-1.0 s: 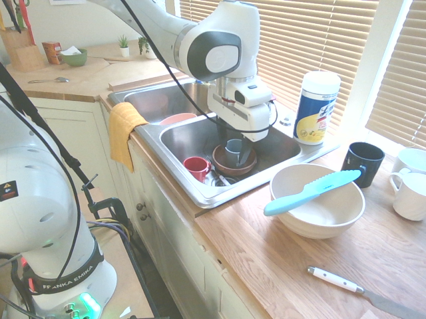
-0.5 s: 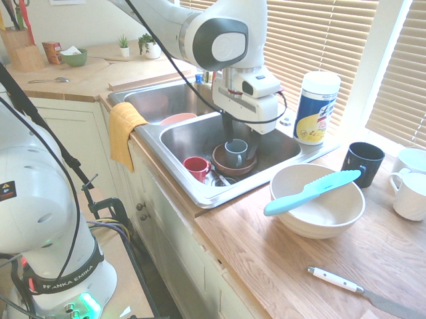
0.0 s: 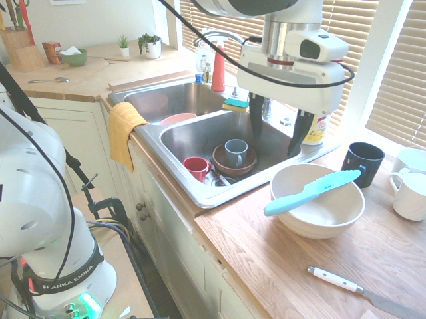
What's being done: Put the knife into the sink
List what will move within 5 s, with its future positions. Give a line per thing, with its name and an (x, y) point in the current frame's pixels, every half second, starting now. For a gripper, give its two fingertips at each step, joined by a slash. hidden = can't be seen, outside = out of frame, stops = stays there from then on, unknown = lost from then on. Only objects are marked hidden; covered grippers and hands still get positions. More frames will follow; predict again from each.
light blue plastic knife: (311, 192) (311, 192) (311, 192) (311, 192) (308, 190) (308, 187) (305, 145) (270, 119) (243, 134) (234, 160) (236, 173)
gripper: (296, 156)/(264, 141) (326, 195)/(294, 176) (327, 203)/(297, 182) (317, 209)/(293, 189) (307, 204)/(295, 194) (303, 199)/(297, 194) (307, 166)/(301, 162) (264, 120)/(258, 118) (239, 139)/(235, 137) (228, 168)/(224, 165) (230, 180)/(227, 177)

